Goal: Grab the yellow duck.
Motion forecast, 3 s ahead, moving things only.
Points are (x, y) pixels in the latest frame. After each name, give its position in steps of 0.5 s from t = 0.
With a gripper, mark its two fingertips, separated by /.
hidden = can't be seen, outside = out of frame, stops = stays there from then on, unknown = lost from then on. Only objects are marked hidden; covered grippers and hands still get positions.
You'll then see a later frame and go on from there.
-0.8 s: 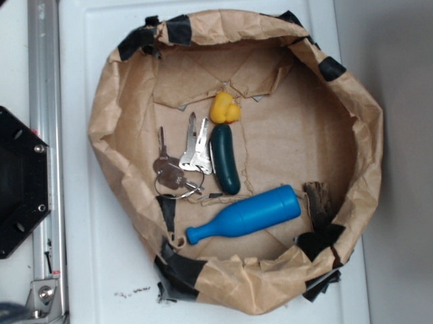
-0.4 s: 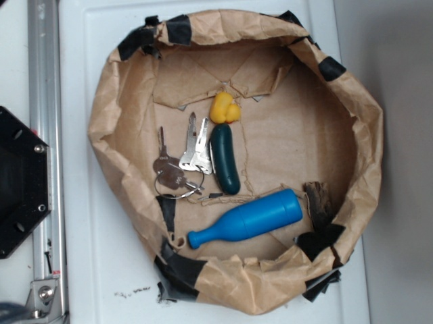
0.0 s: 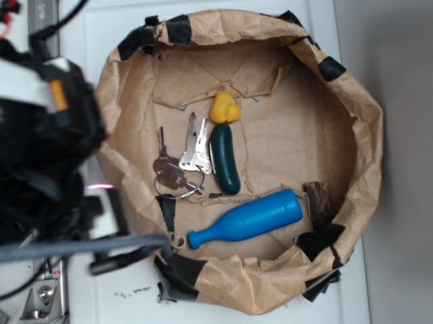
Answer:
robot's right gripper: (84, 105)/(106, 196) (180, 105)/(225, 166) (190, 94)/(234, 141) (191, 92)/(235, 139) (199, 87)/(243, 126) (203, 73)/(246, 111) (212, 84)/(241, 113)

